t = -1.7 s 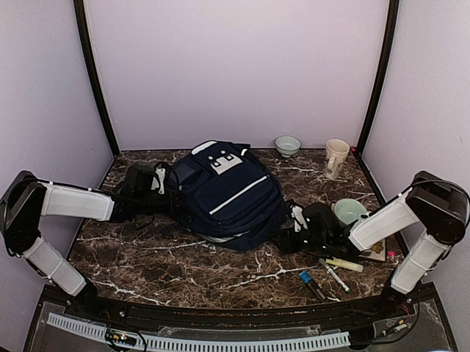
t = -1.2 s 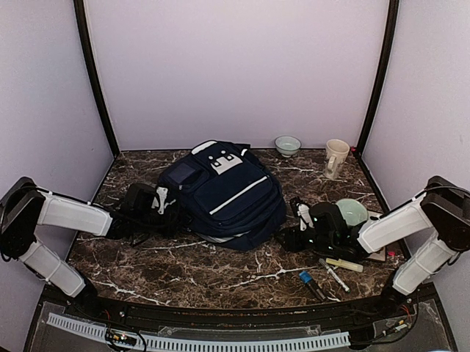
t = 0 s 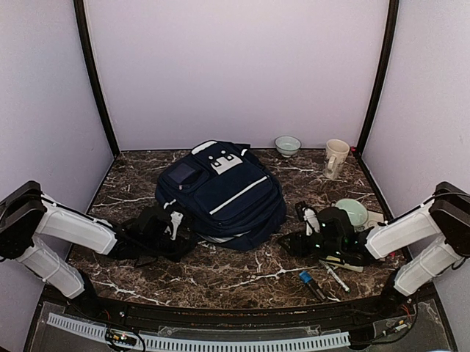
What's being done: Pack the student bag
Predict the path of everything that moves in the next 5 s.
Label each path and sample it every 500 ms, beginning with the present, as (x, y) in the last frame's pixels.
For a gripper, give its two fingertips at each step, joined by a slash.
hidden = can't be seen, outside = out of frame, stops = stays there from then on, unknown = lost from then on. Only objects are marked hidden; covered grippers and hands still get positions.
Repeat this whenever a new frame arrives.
robot's left gripper: (188, 246)/(191, 247) (206, 252)/(211, 257) (177, 233)/(189, 239) (174, 231)/(185, 235) (174, 230)/(189, 236) (187, 225)/(192, 227) (188, 232)/(189, 233) (189, 237)/(189, 238) (185, 231)/(189, 233) (177, 226)/(192, 233) (188, 224)/(194, 227)
robot's right gripper: (279, 240)/(292, 237) (283, 239)/(295, 236) (283, 239)/(295, 236) (283, 239)/(295, 236) (282, 240)/(295, 238) (282, 240)/(295, 238) (282, 243)/(294, 240) (277, 242)/(289, 239) (262, 249)/(273, 245) stops

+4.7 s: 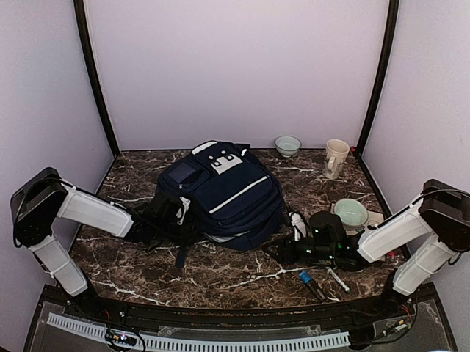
robot's left gripper: (181, 225)/(194, 231) (191, 223)/(192, 224) (187, 223)/(187, 223) (193, 233)/(194, 233) (205, 242)/(206, 242) (220, 251)/(220, 252) (233, 256)/(233, 256) (231, 254)/(239, 266) (198, 225)/(211, 237) (200, 237)/(211, 248) (213, 231)/(223, 245)
robot's right gripper: (262, 248)/(273, 244) (263, 249)/(274, 244) (254, 251)/(265, 246) (244, 254)/(254, 248) (242, 253)/(252, 248) (241, 252)/(252, 247) (247, 252)/(258, 247) (257, 251)/(268, 245) (256, 247)/(267, 241) (256, 225)/(267, 222) (268, 220)/(278, 217)

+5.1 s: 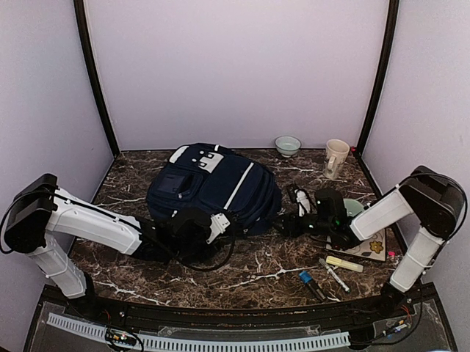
robot's left gripper: (214, 229)/(223, 243) (213, 231)/(220, 245) (210, 223)/(219, 240) (205, 219)/(213, 233) (216, 229)/(216, 229) (221, 230)/(221, 230) (223, 231)/(223, 231) (225, 233)/(225, 233) stops
robot's right gripper: (269, 222)/(280, 218) (267, 228)/(276, 221) (265, 235)/(274, 228) (262, 238)/(271, 230) (264, 243)/(274, 235) (266, 249)/(277, 240) (253, 251)/(264, 242) (244, 236)/(257, 230) (249, 237)/(260, 233) (255, 234)/(260, 233) (260, 238)/(260, 238)

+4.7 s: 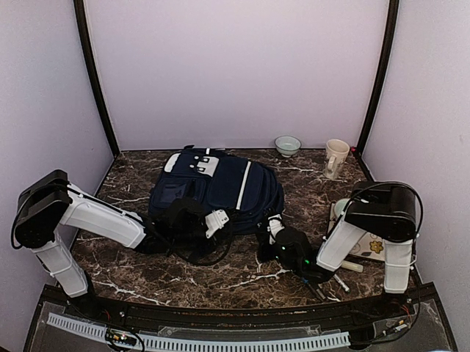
navy blue backpack: (216, 191) (216, 191) (216, 191) (216, 191) (216, 191) (216, 193) (215, 196) (214, 200) stops
robot's left gripper: (226, 234)/(226, 234) (225, 233)/(226, 233) (225, 233)/(225, 234) (225, 234)/(225, 234) (224, 233)/(224, 233) (220, 231)/(220, 232) (201, 229)/(201, 229) (187, 227)/(187, 227) (184, 225)/(185, 226) (191, 222)/(207, 242) (208, 241)/(218, 263)
robot's right gripper: (256, 234)/(257, 234) (262, 238)/(262, 238) (254, 237)/(266, 232) (252, 228)/(260, 225) (254, 230)/(255, 229) (259, 232)/(261, 231) (258, 232)/(260, 231) (247, 247)/(247, 246) (233, 259)/(234, 259) (239, 258)/(239, 258) (241, 258)/(241, 258)

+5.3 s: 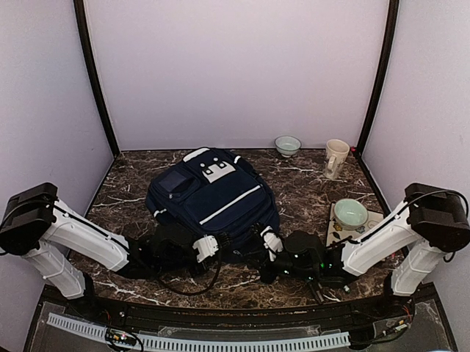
navy blue backpack: (213, 203) (212, 203) (211, 204) (211, 205) (210, 206) (209, 207) (209, 208) (207, 211) (205, 213) stops
robot's left gripper: (219, 246)/(222, 254) (217, 246)/(217, 247) (208, 245)/(209, 246) (208, 232)/(215, 248) (224, 235)/(232, 254) (236, 244)/(236, 245) (228, 245)/(229, 246) (220, 249)/(220, 250) (208, 249)/(208, 250) (206, 247)/(206, 248) (202, 245)/(202, 246)
robot's right gripper: (245, 257)/(245, 257) (262, 239)/(262, 239) (276, 226)/(276, 226) (263, 241)/(263, 240) (247, 253)/(247, 253) (254, 251)/(254, 251) (264, 238)/(265, 238) (270, 232)/(270, 232) (283, 221)/(283, 221) (264, 241)/(275, 233) (257, 245)/(266, 234)

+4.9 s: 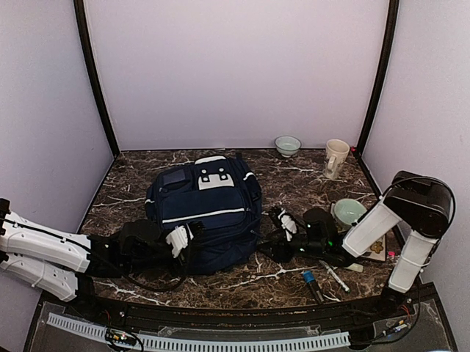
navy blue backpack: (203, 214) (203, 214) (203, 214) (203, 213) (207, 215) (217, 218) stops
robot's left gripper: (202, 245)/(202, 246) (202, 246)/(202, 247) (201, 245)/(201, 246) (201, 240)/(201, 241) (198, 242)/(198, 243) (204, 247)/(205, 248) (214, 244)/(219, 260) (211, 226)/(222, 244) (210, 220)/(223, 239) (214, 222)/(226, 241) (214, 222)/(226, 241)
robot's right gripper: (257, 248)/(266, 238) (255, 240)/(263, 230) (253, 238)/(254, 238) (264, 225)/(264, 225) (271, 218)/(271, 218) (281, 233)/(282, 232) (290, 226)/(301, 221) (281, 216)/(294, 208) (267, 223)/(276, 211) (266, 228)/(272, 216) (258, 228)/(261, 223)

